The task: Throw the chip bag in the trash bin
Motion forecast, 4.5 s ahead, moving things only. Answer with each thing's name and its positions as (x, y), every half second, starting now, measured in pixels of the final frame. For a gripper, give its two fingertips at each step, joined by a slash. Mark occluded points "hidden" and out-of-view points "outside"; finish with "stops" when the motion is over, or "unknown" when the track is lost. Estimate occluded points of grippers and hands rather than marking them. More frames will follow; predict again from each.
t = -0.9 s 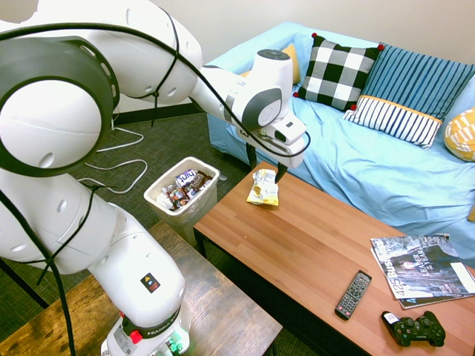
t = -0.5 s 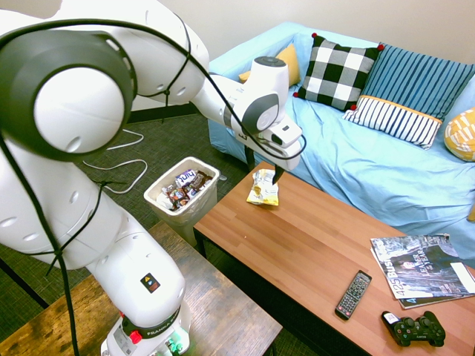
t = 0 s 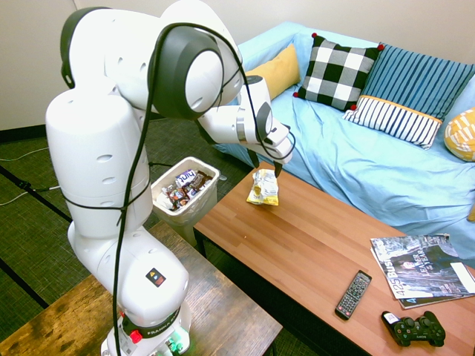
yellow and white chip bag: (263, 187) (263, 187) (264, 187) (265, 188) (263, 187) (252, 178) (240, 170) (210, 164) (188, 172) (187, 180)
gripper: (276, 175)/(258, 166) (274, 175)/(257, 168) (271, 182)/(254, 175) (273, 187)/(257, 179) (270, 187)/(258, 181) (267, 186)/(261, 183) (254, 169)/(250, 167) (207, 153)/(207, 153) (182, 167)/(182, 167) (182, 170)/(181, 170)

